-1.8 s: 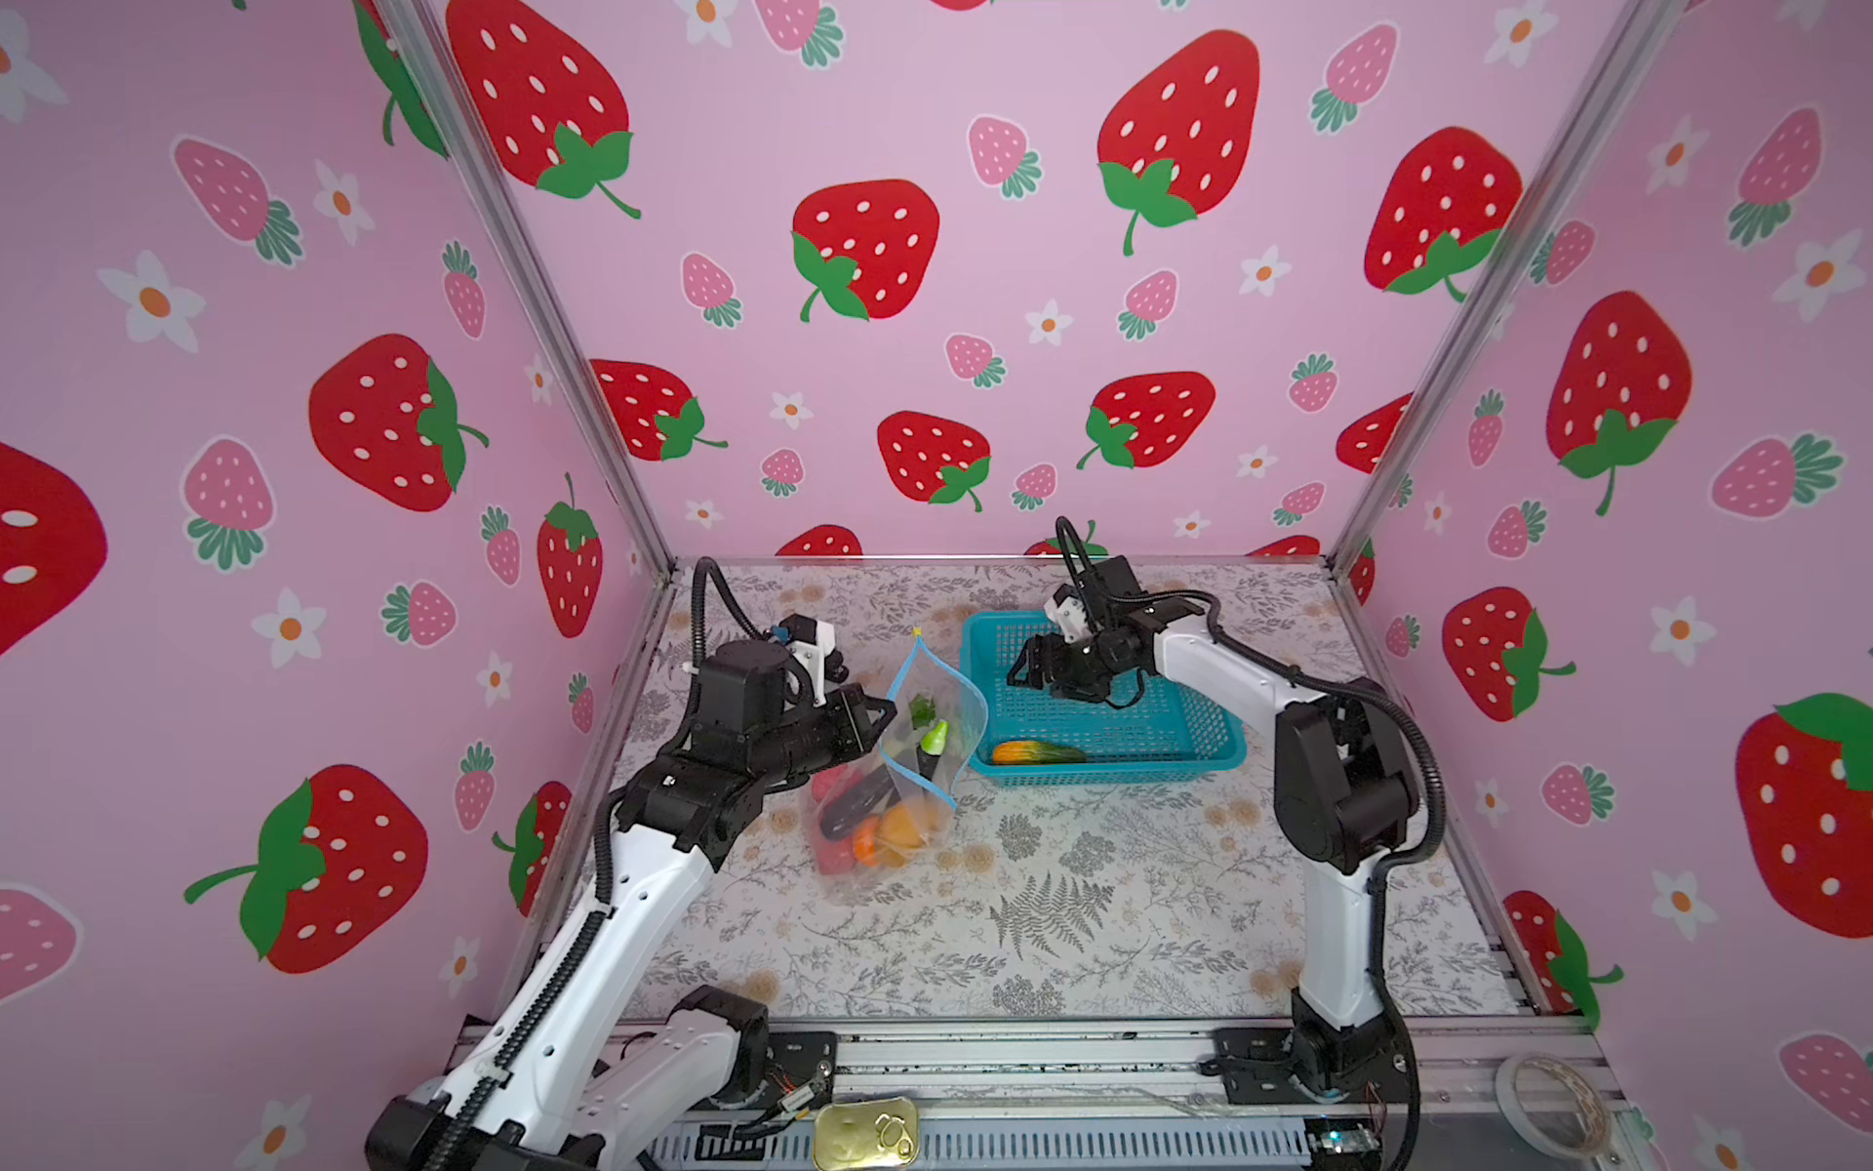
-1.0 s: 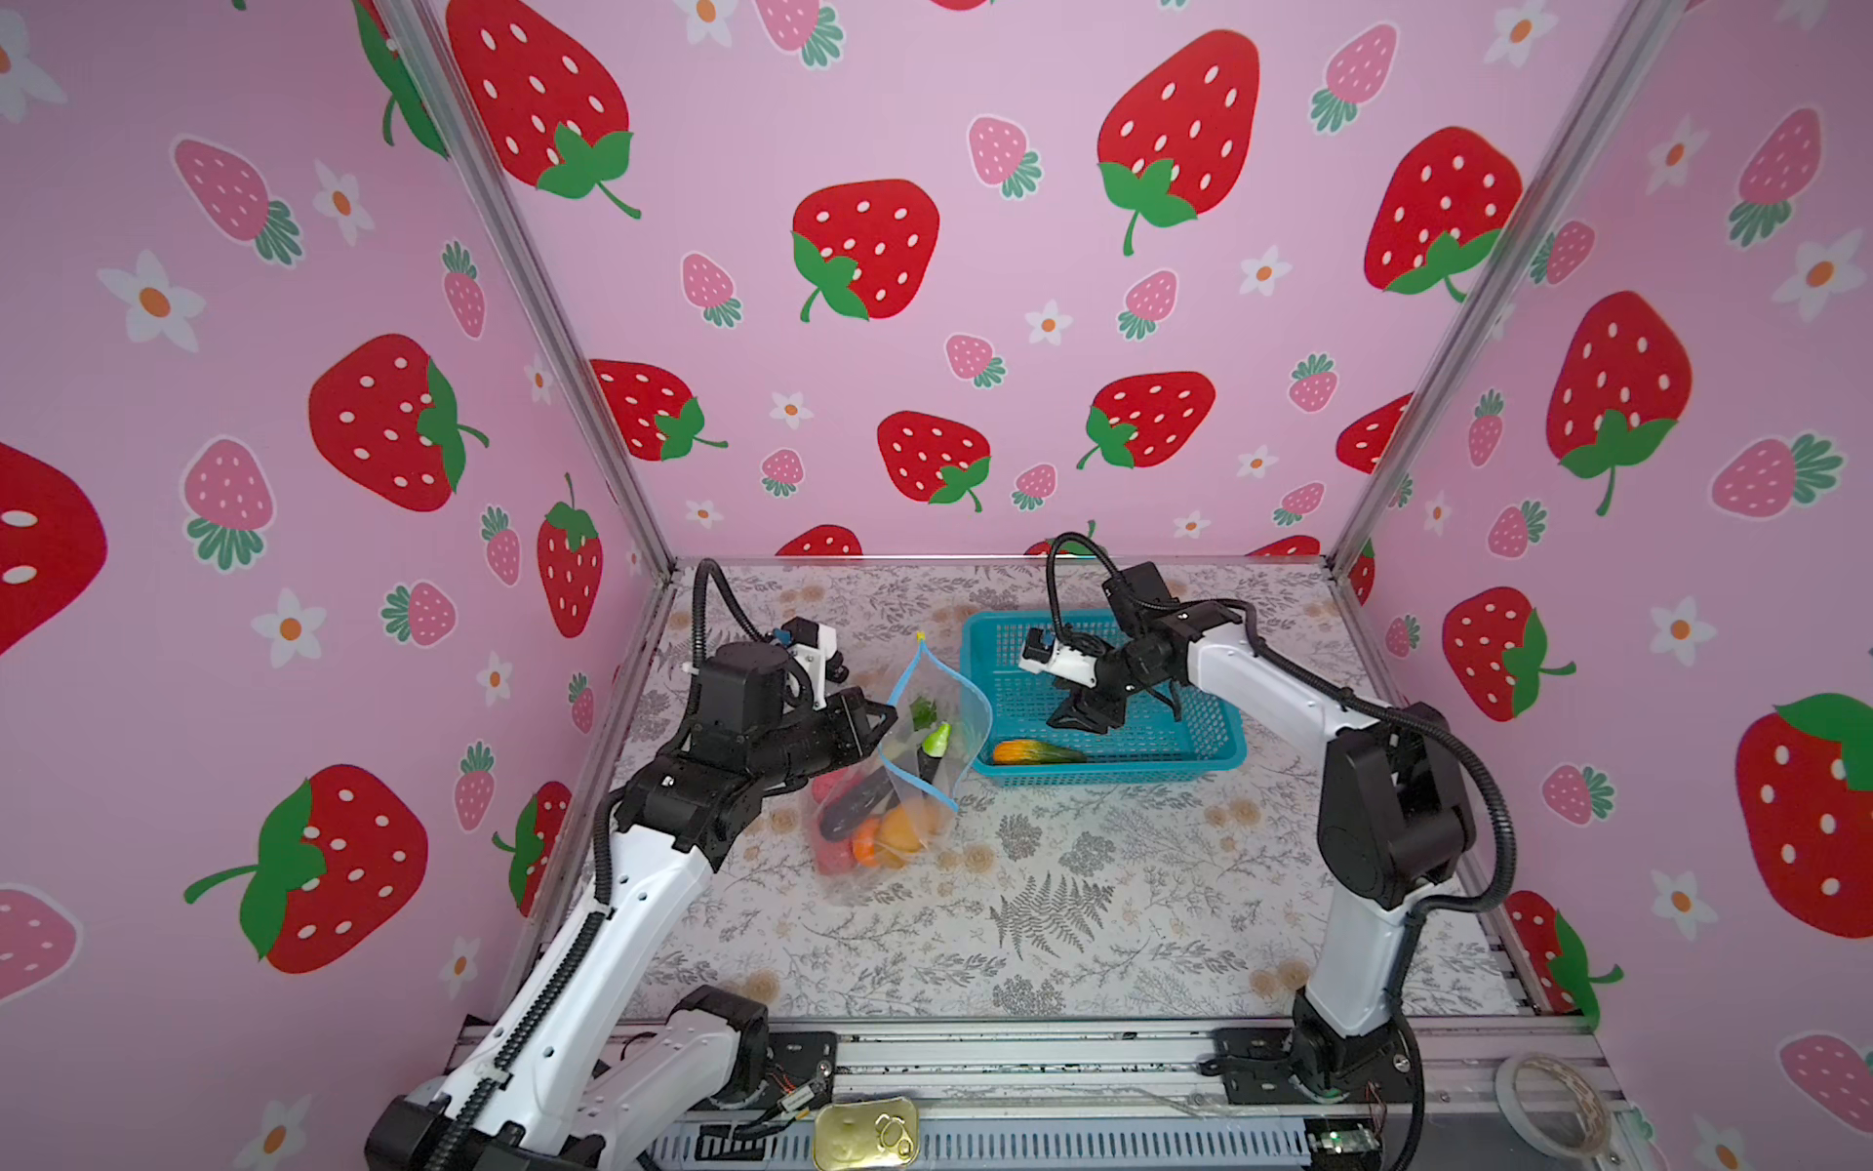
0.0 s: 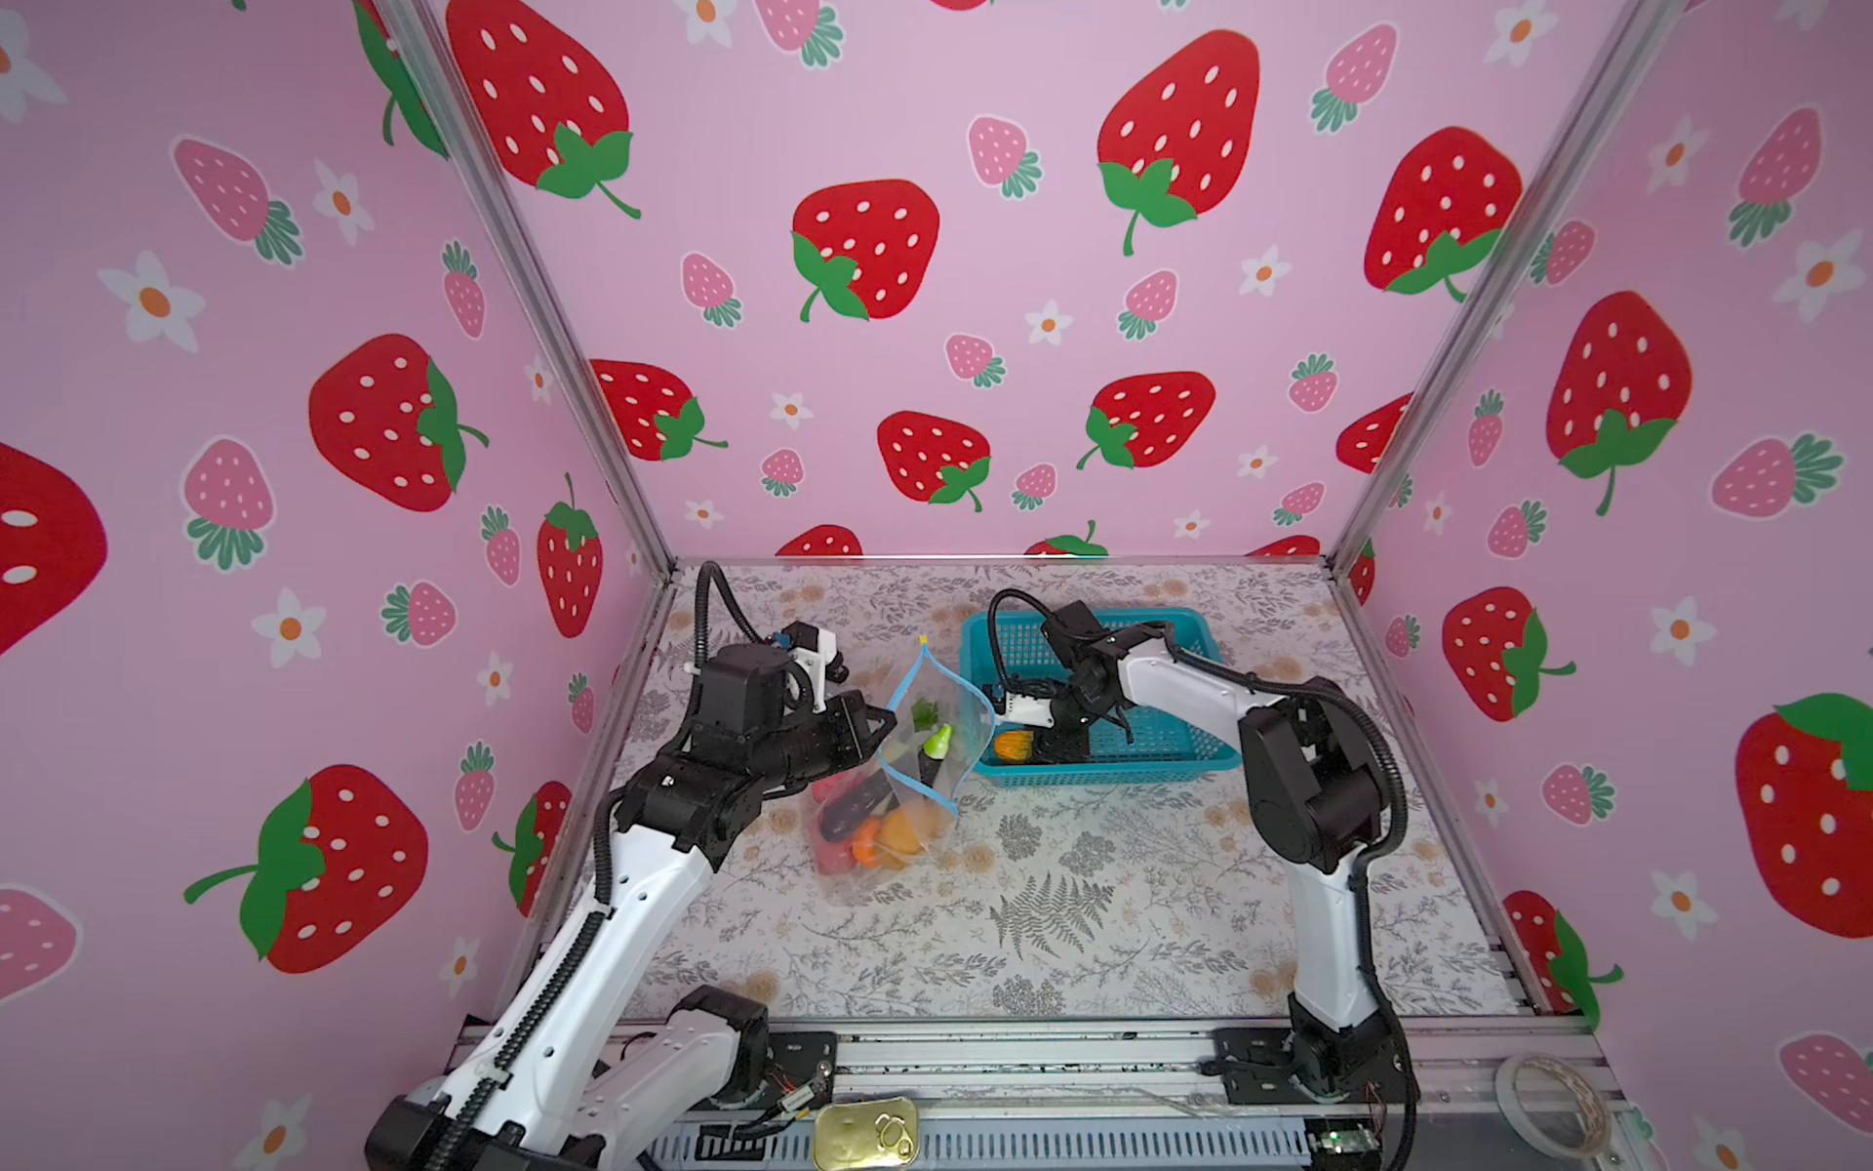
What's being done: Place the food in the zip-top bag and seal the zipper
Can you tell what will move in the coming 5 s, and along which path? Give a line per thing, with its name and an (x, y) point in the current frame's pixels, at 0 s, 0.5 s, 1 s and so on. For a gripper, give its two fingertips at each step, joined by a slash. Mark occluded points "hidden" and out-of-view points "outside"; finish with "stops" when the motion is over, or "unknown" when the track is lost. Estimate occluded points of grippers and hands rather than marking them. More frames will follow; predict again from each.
orange and green toy papaya: (1036, 747) (1038, 742) (1044, 724) (1059, 692) (1051, 647) (989, 618) (945, 647) (940, 666) (935, 684) (934, 688) (931, 728)
robot's right gripper: (1028, 768)/(1028, 732) (1029, 759)/(1030, 733) (1033, 743)/(1036, 718) (1047, 703)/(1057, 679) (1037, 658)/(1055, 637) (969, 610)/(990, 597) (925, 637)/(948, 631) (917, 667)/(942, 662) stops

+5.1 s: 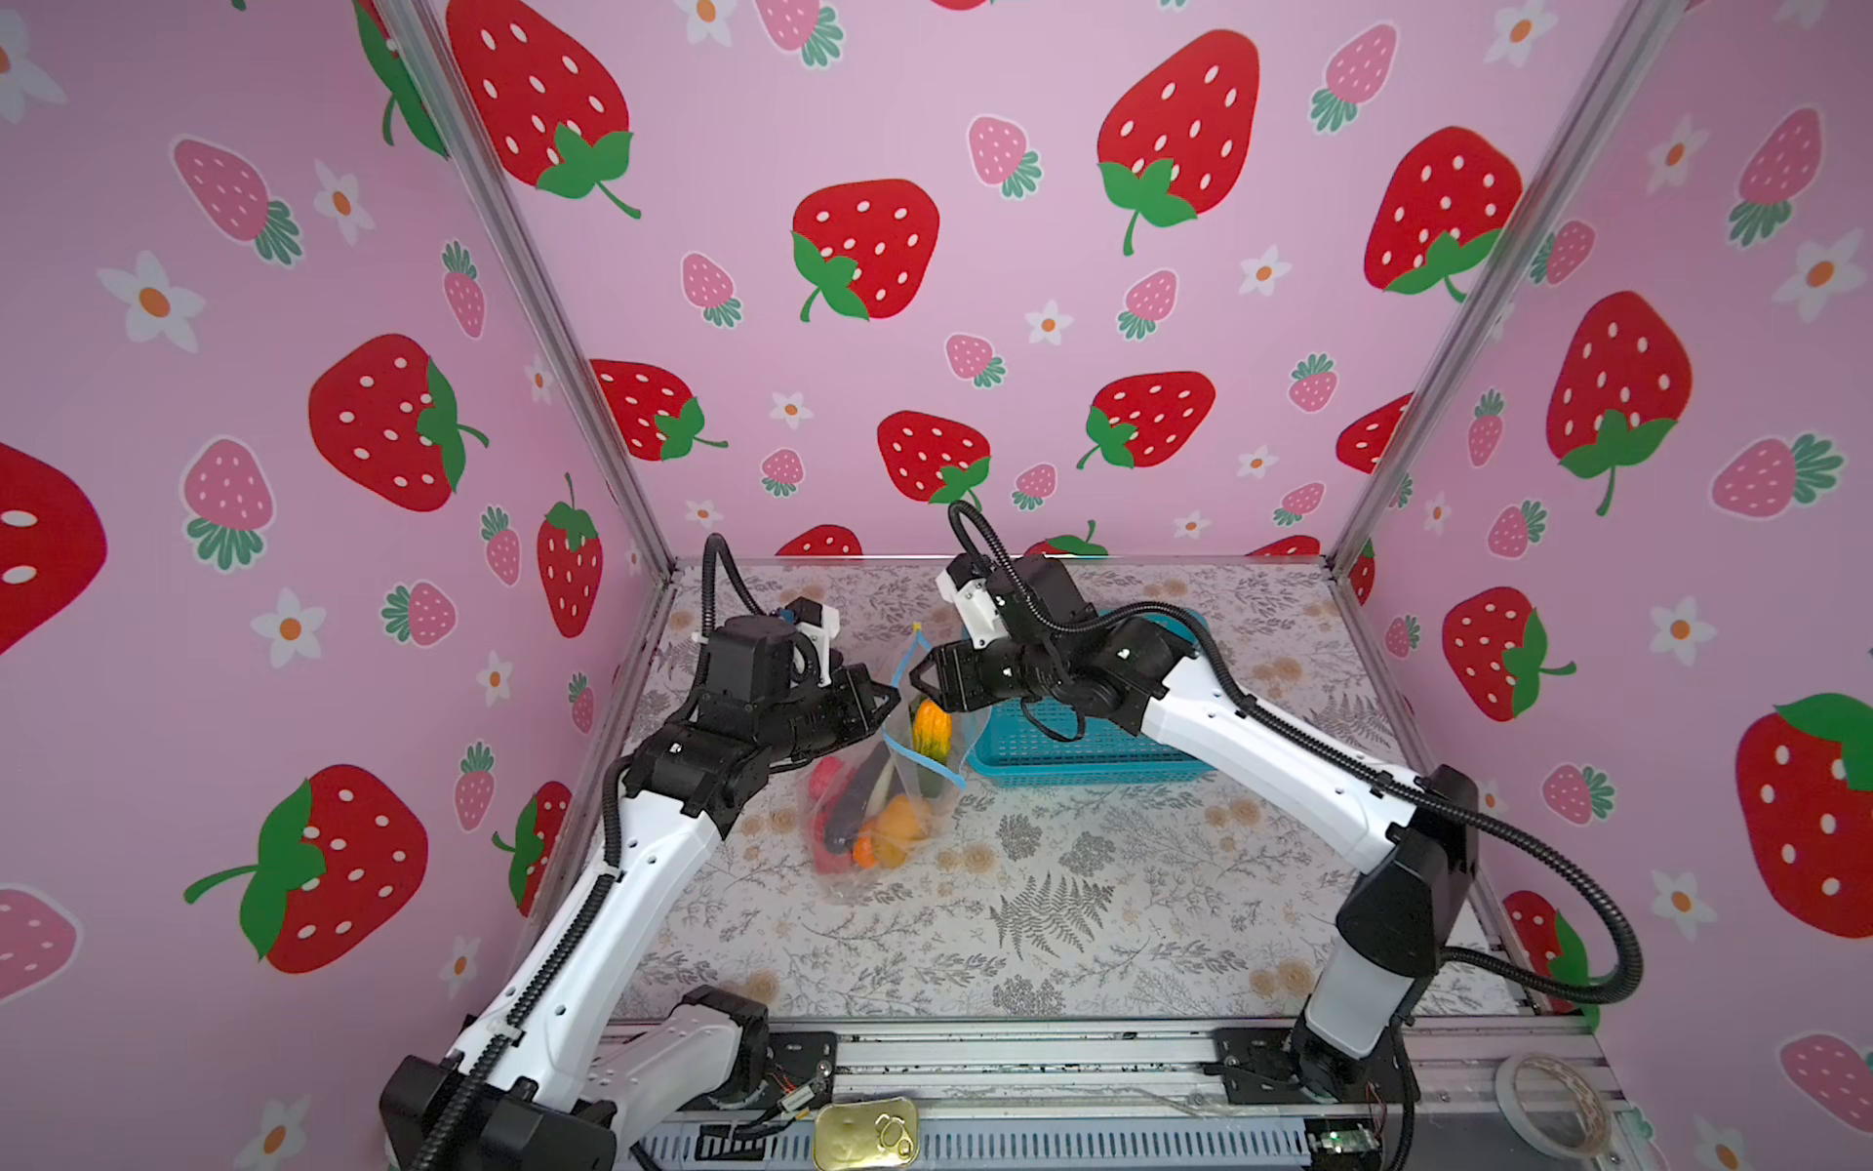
teal plastic basket: (1100, 697) (1100, 697) (1100, 697) (1100, 697) (1100, 697) (1099, 691) (1089, 667) (1074, 637) (1066, 625) stops
robot's right gripper: (911, 679)/(945, 670) (948, 645)/(980, 632) (1026, 659)/(1101, 614) (1068, 761)/(1128, 728) (1085, 832)/(1139, 809) (1072, 806)/(1124, 787) (1072, 761)/(1122, 745) (1030, 733)/(1077, 716) (1020, 712)/(1066, 696) (1024, 686)/(1067, 683) (971, 708)/(1004, 706)

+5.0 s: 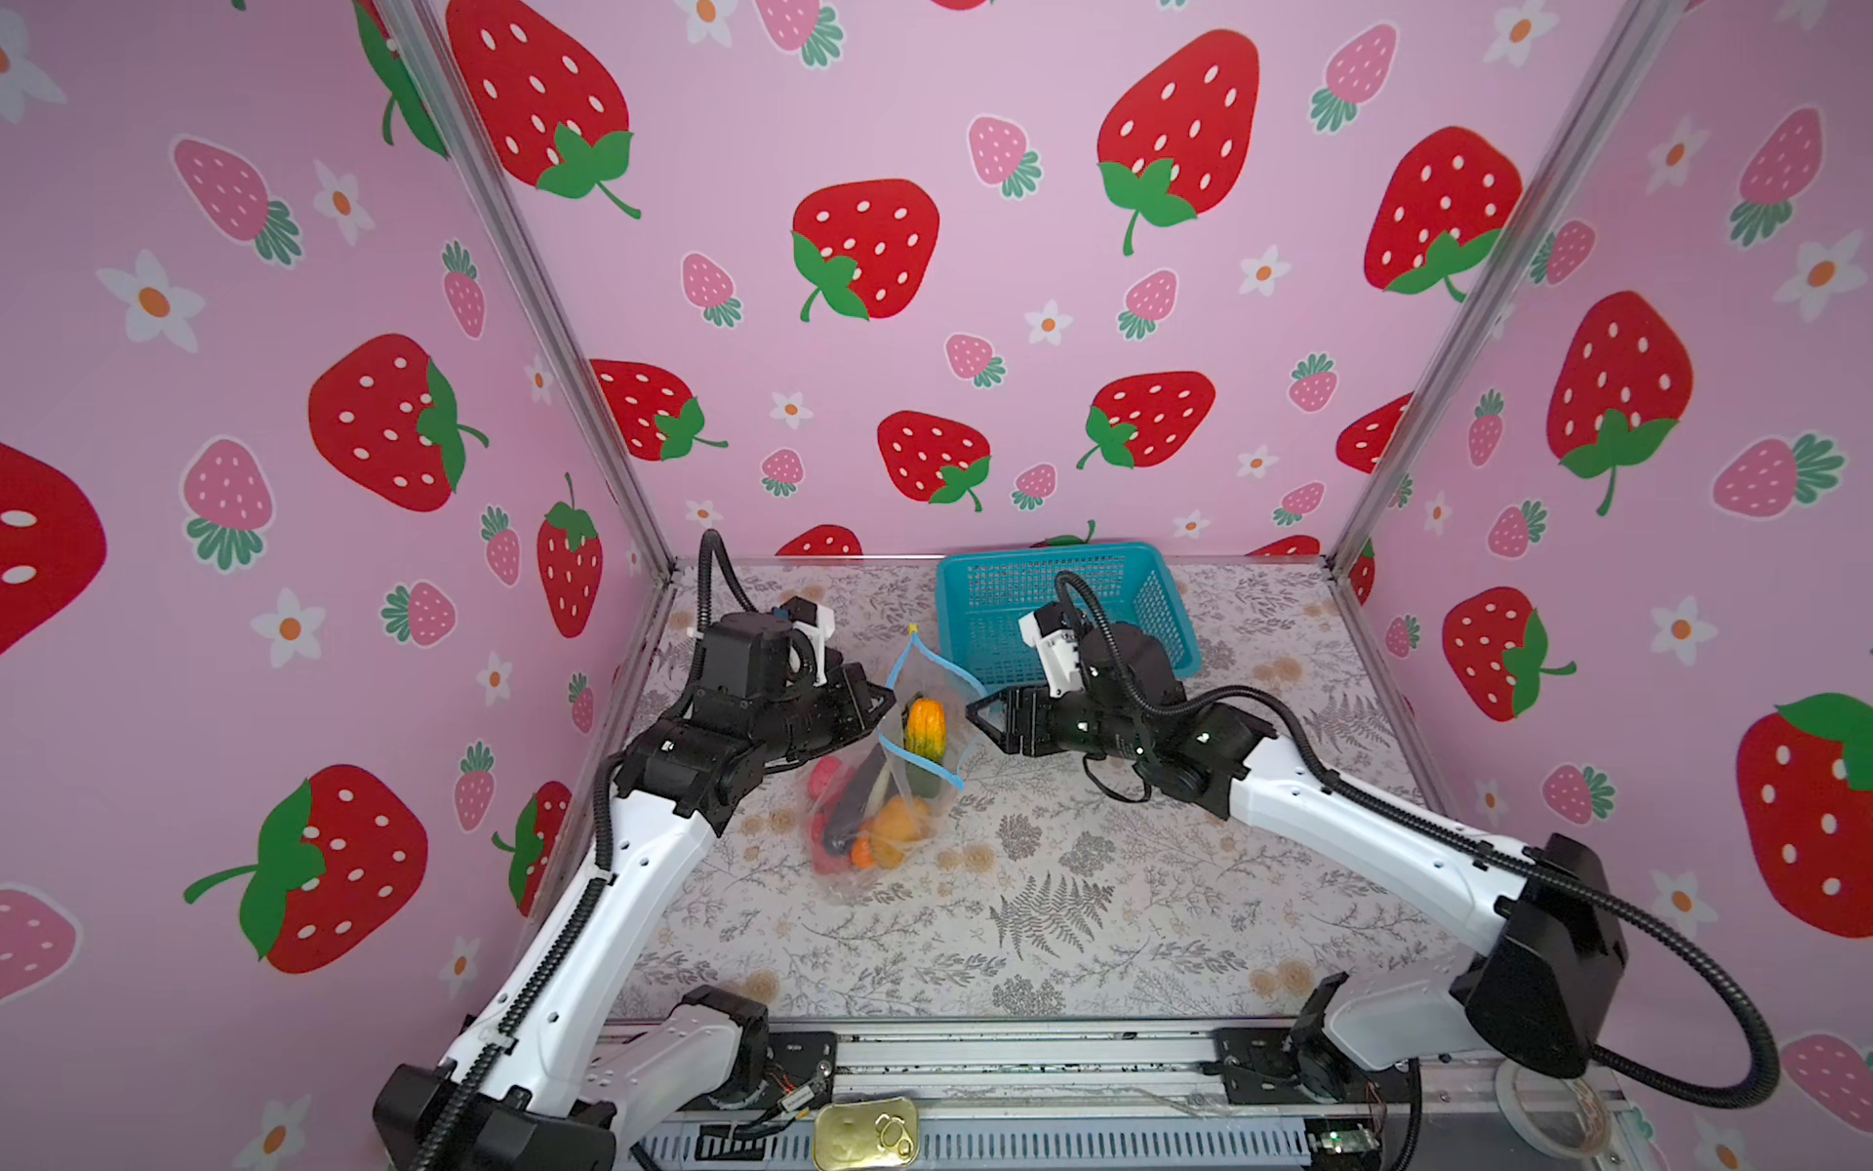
orange and green toy papaya: (922, 732) (913, 732) (910, 723) (930, 738) (947, 749) (954, 752) (954, 752) (953, 752) (953, 758) (957, 764) (969, 761)
clear zip-top bag with blue zipper: (893, 758) (890, 758) (907, 749) (933, 755) (951, 757) (955, 756) (957, 758) (956, 757) (958, 756) (969, 752) (978, 749)
robot's left gripper: (892, 698)/(894, 697) (891, 698)/(892, 697) (884, 700)/(885, 699) (916, 729)/(918, 728) (915, 730)/(917, 728) (918, 725)/(919, 725) (920, 724)/(921, 723) (918, 724)/(920, 723) (909, 726)/(923, 718) (873, 712)/(926, 721) (832, 715)/(873, 730)
robot's right gripper: (971, 708)/(1004, 706) (972, 700)/(972, 700) (949, 665)/(950, 665) (951, 660)/(951, 660) (945, 688)/(964, 670) (1030, 771)/(1048, 729) (1005, 777)/(1016, 754) (995, 762)/(995, 761) (1006, 738)/(1006, 737) (1045, 694)/(1045, 692) (1064, 695)/(1064, 694)

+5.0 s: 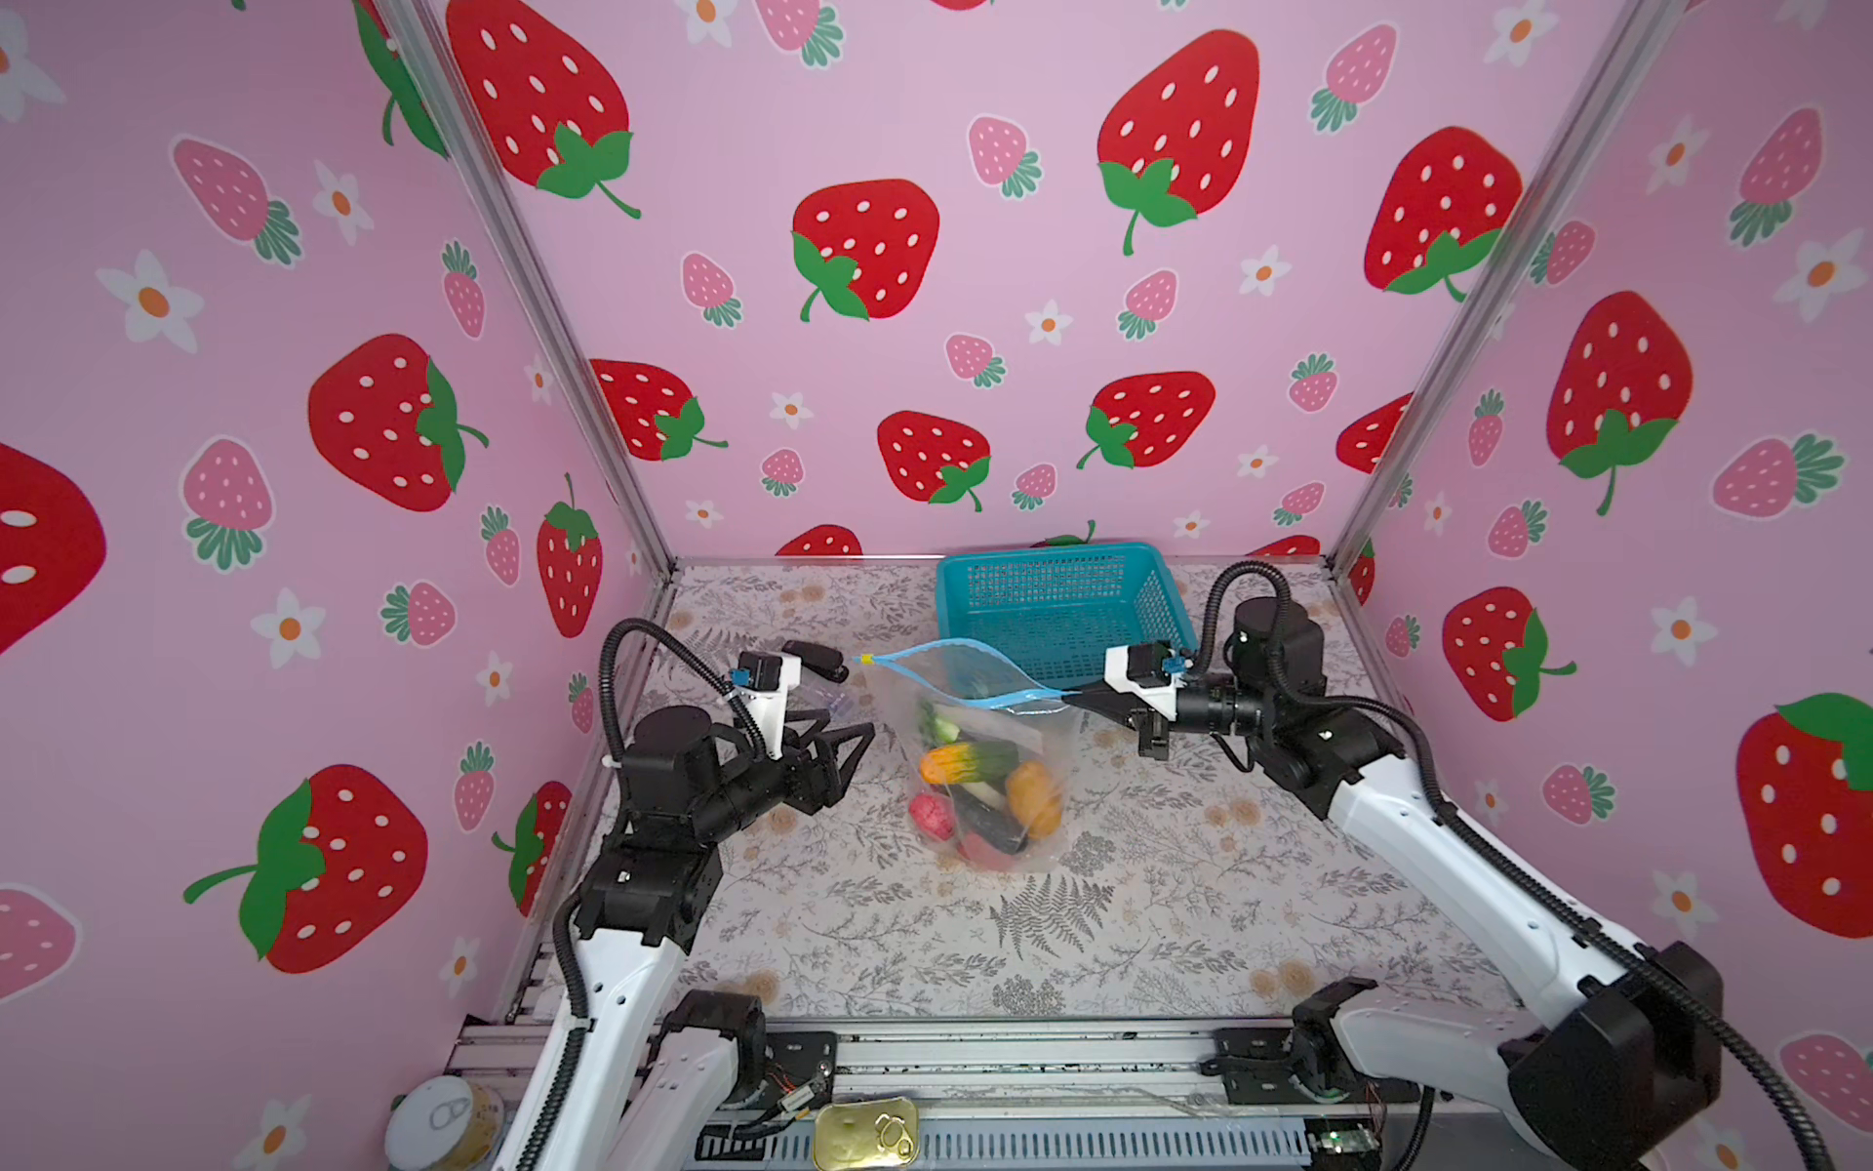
orange and green toy papaya: (969, 761) (978, 761) (983, 764) (989, 761) (989, 761) (978, 761) (992, 787) (998, 790) stops
clear zip-top bag with blue zipper: (978, 749) (986, 752) (992, 755) (995, 752) (995, 750) (992, 732) (1007, 752) (1021, 761) stops
robot's left gripper: (832, 715)/(873, 730) (852, 679)/(885, 697) (872, 666)/(894, 681) (882, 673)/(891, 680) (887, 680)/(888, 681) (875, 694)/(877, 694) (900, 710)/(901, 711) (927, 713)/(928, 715) stops
robot's right gripper: (1064, 695)/(1064, 694) (1079, 694)/(1079, 693) (1084, 695)/(1084, 694) (1082, 691)/(1082, 689) (1084, 687)/(1084, 686) (1097, 655)/(1098, 654) (1100, 677)/(1104, 642) (1041, 728)/(1037, 648) (966, 725)/(957, 668) (957, 716)/(952, 694) (961, 722)/(958, 704)

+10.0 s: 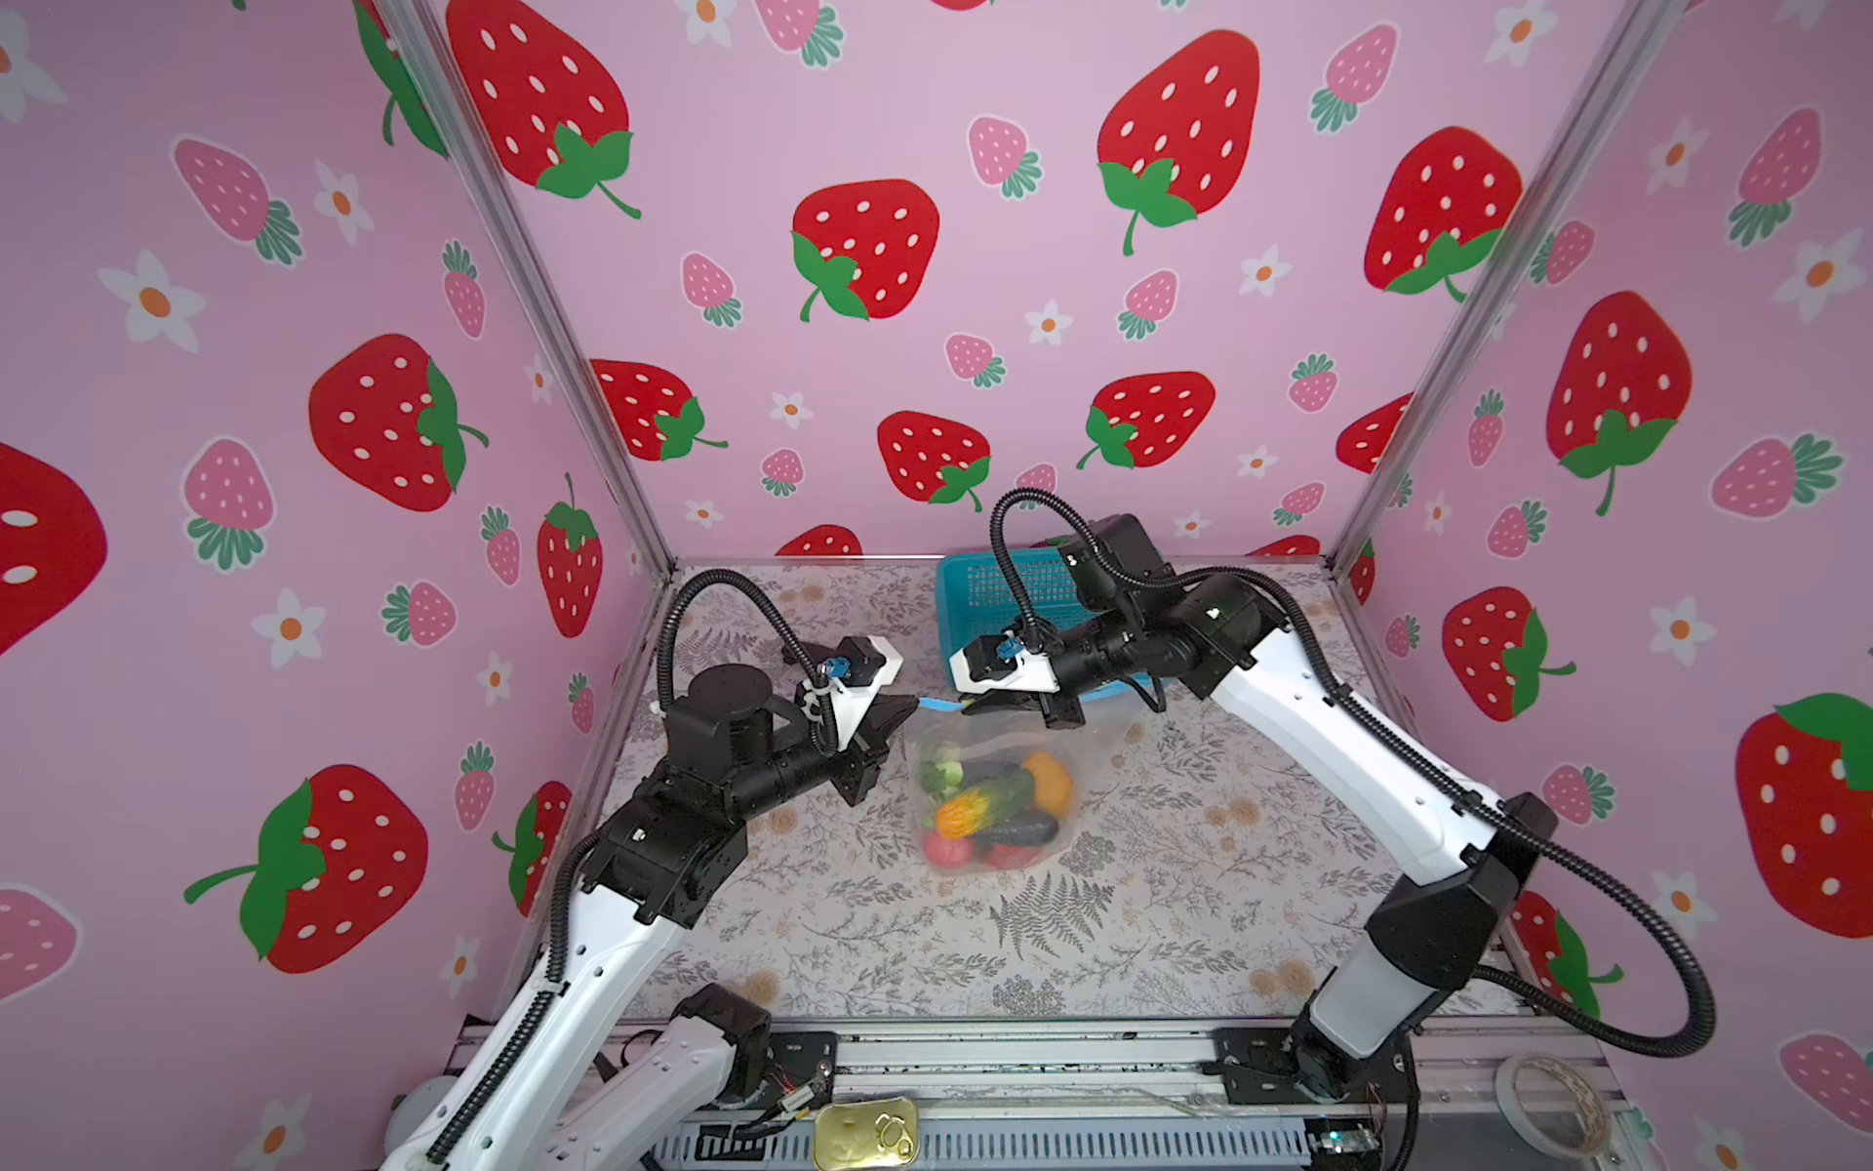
orange and green toy papaya: (983, 802) (978, 805) (972, 802) (963, 802) (948, 799) (935, 798) (926, 793) (918, 793) (904, 790) stops
clear zip-top bag with blue zipper: (1001, 770) (995, 773) (989, 773) (978, 773) (963, 773) (949, 769) (938, 767) (930, 767) (916, 764) stops
robot's left gripper: (913, 701)/(914, 703) (905, 701)/(906, 703) (892, 696)/(893, 697) (878, 691)/(880, 692) (858, 684)/(860, 685) (837, 676)/(839, 677) (817, 670)/(818, 671) (802, 670)/(803, 670) (788, 667)/(789, 668) stops
robot's right gripper: (967, 708)/(966, 701) (969, 708)/(967, 701) (973, 705)/(971, 698) (974, 705)/(973, 698) (975, 704)/(973, 697) (977, 703)/(976, 696) (985, 701)/(983, 694) (993, 699)/(992, 691) (1002, 700)/(1000, 693) stops

